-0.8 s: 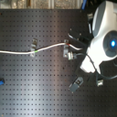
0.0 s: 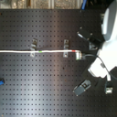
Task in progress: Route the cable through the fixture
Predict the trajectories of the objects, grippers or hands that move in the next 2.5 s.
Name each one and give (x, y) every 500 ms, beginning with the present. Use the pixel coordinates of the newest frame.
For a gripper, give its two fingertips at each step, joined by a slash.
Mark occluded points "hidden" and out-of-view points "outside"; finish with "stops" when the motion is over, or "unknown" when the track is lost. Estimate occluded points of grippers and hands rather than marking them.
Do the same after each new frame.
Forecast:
white cable: (46, 51) (50, 50) (49, 50) (48, 50) (45, 50) (43, 50)
robot's right gripper: (97, 56)/(98, 55) (100, 51)/(101, 50) (98, 52)/(99, 51) (97, 53)/(98, 52) (91, 52)/(92, 51) (89, 48)/(90, 47)

